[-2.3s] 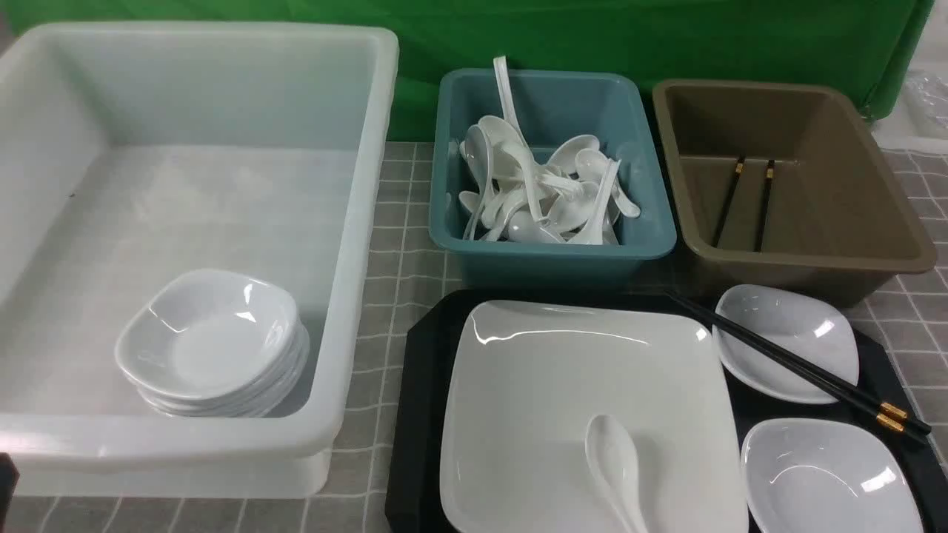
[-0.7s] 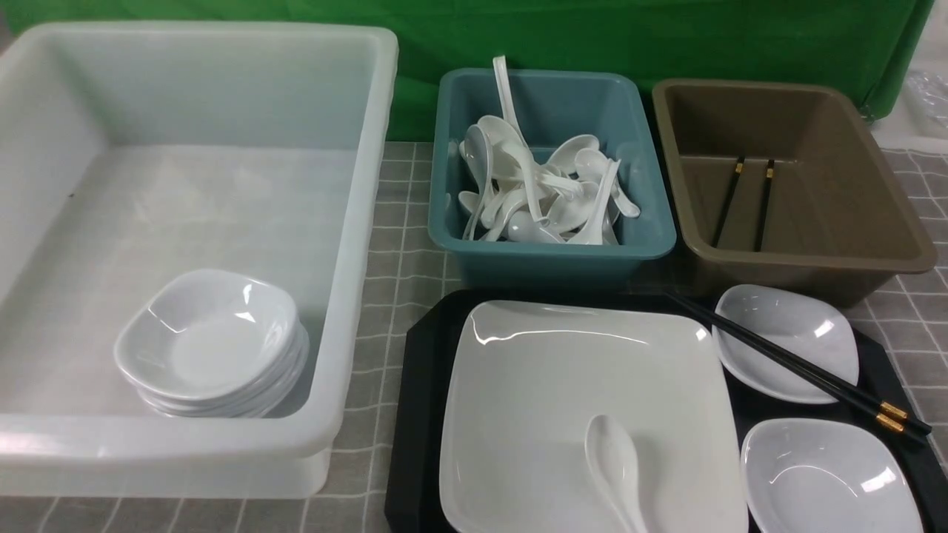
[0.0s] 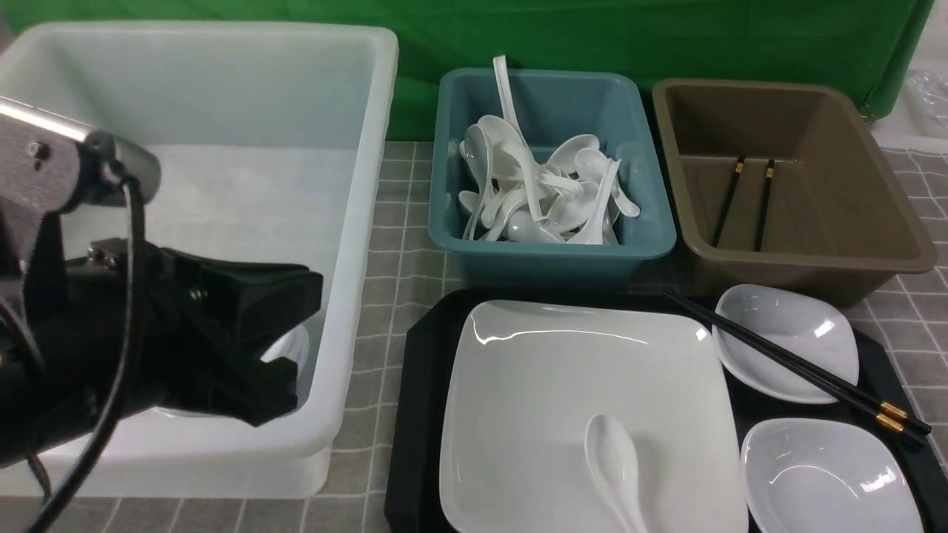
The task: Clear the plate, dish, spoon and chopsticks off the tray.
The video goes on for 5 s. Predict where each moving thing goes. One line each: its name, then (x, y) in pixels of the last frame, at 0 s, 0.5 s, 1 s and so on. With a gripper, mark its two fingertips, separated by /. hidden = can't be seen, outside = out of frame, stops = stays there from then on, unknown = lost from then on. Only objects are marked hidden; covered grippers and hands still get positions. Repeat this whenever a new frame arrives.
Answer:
black chopstick with gold band: (800, 361) (800, 361) (800, 361) (800, 361) (801, 365) (804, 371) (783, 319) (765, 147) (766, 187) (737, 219) (730, 222)
black chopstick with gold band: (797, 367) (797, 367) (797, 367) (797, 367) (797, 370) (800, 375) (779, 324) (758, 150) (772, 185) (775, 208) (776, 209)
robot's left gripper: (306, 284)/(309, 285) (289, 350)/(292, 352) (274, 360)/(276, 363) (146, 445)/(149, 449) (144, 457)/(147, 461) (153, 464)/(155, 467) (151, 441)/(154, 445) (60, 219)/(63, 222) (98, 266)/(102, 269) (115, 292)/(118, 295) (118, 299)/(122, 303)
robot's right gripper: outside outside (868, 416)/(897, 404) (797, 347)/(837, 329) (778, 374)/(814, 356) (788, 375)/(805, 365) (785, 383)/(793, 371) (750, 116)/(765, 113) (749, 150)/(790, 149) (796, 457)/(832, 424) outside/(795, 519)

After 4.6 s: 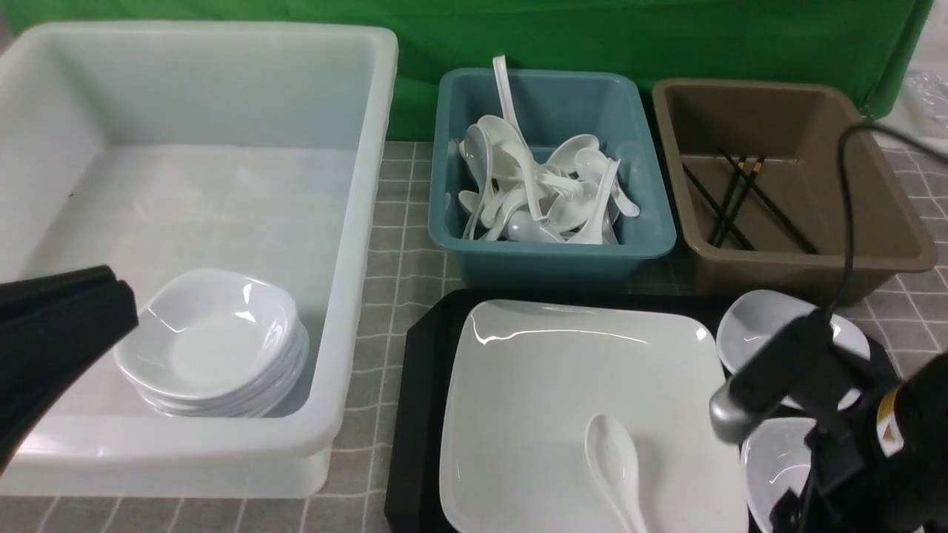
small white dish: (829, 486) (832, 486) (627, 400) (285, 257) (167, 241) (199, 309) (206, 324) stops
small white dish: (794, 351) (794, 351) (794, 351) (794, 351) (794, 351) (794, 351) (794, 351) (793, 352) (793, 352) (625, 303) (416, 242)
robot's left gripper: (116, 295)/(120, 299) (118, 299)/(122, 303) (120, 304)/(123, 307) outside outside outside outside outside outside outside outside
robot's right gripper: outside/(829, 487) outside/(791, 524) (819, 492)/(824, 485) (348, 223)/(355, 211) (126, 329)/(129, 318) (177, 381)/(200, 318) (432, 207)/(448, 178) (776, 430)/(800, 388) (769, 421)/(786, 388) (770, 406)/(777, 392) (746, 388)/(751, 381)

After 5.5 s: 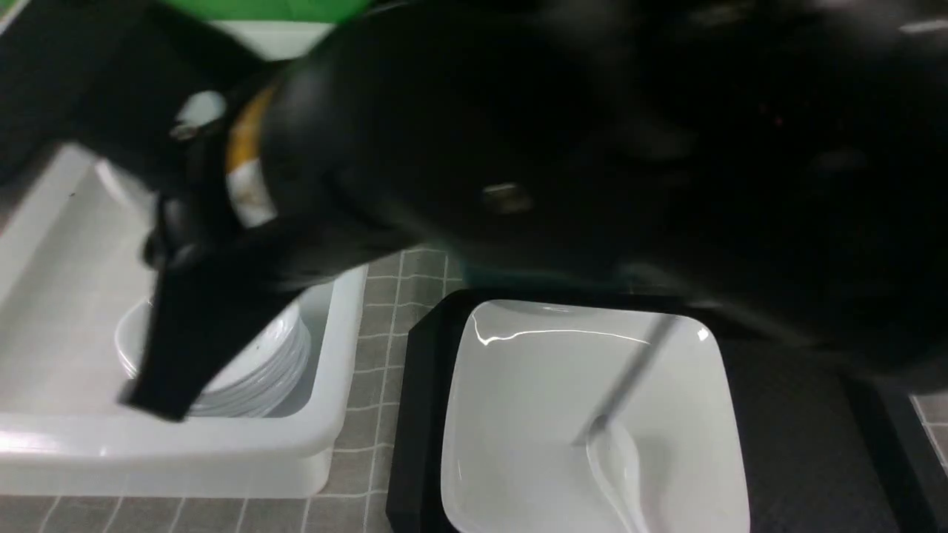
small white dish: (207, 181) (206, 235) (205, 289) (204, 321) (204, 321) (204, 321) hidden (204, 321) stops
robot's left gripper: outside outside outside (248, 455)/(251, 457) (525, 502)/(528, 504) (612, 508)/(615, 510) (606, 504)/(610, 507) (597, 521)/outside (610, 517)/outside (590, 505)/(628, 521) (617, 516)/(620, 517)
robot's right gripper: (196, 265)/(202, 254) (143, 361)/(151, 337) (227, 331)/(255, 270) (788, 321)/(799, 310) outside outside outside outside stops

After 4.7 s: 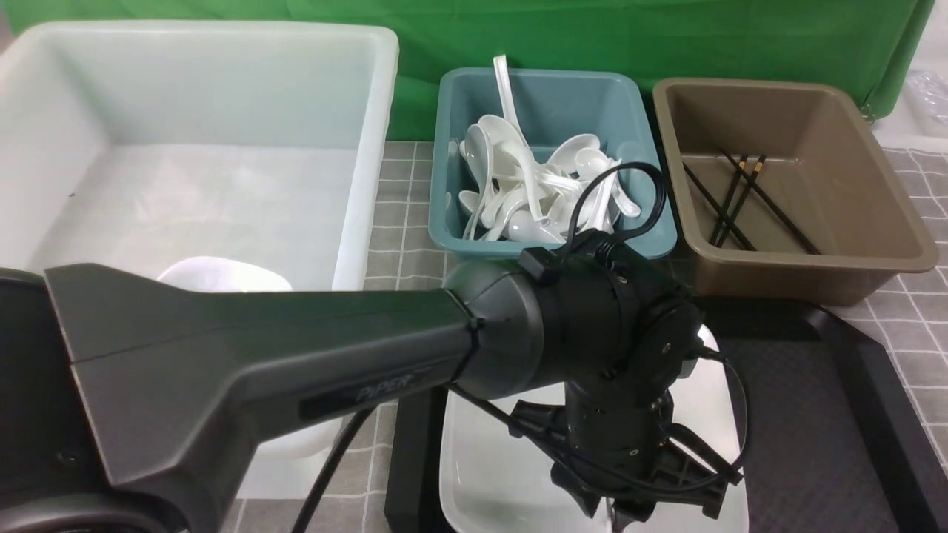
white soup spoon: (618, 480) (625, 480) (630, 480) (630, 480) (624, 344) (597, 103) (548, 188) stops
robot's left gripper: (599, 506)/(622, 516) (614, 513)/(621, 516) (606, 469)/(664, 498) (595, 498)/(634, 521) (648, 414)/(662, 422) (532, 152)/(550, 160) (495, 147)/(513, 159) (435, 464)/(435, 469) (474, 470)/(461, 530) (476, 494)/outside (488, 489)/(479, 522)

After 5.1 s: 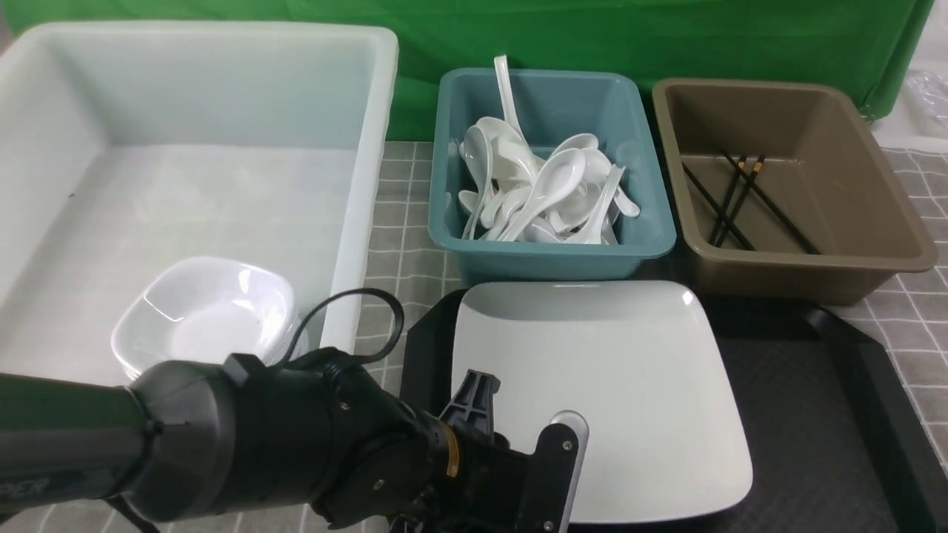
large white square plate: (594, 401) (596, 430) (604, 372) (465, 233) (198, 134) (124, 188) (138, 194) (148, 200) (161, 209) stops
robot's left gripper: (494, 487)/(486, 515) (512, 509)/(510, 516) (517, 503)/(516, 510) (367, 248)/(368, 255) (171, 160)/(174, 165) (146, 216)/(148, 220) (165, 225)/(166, 228) (168, 224)/(183, 250) (162, 192)/(187, 225) (106, 39)/(108, 40) outside

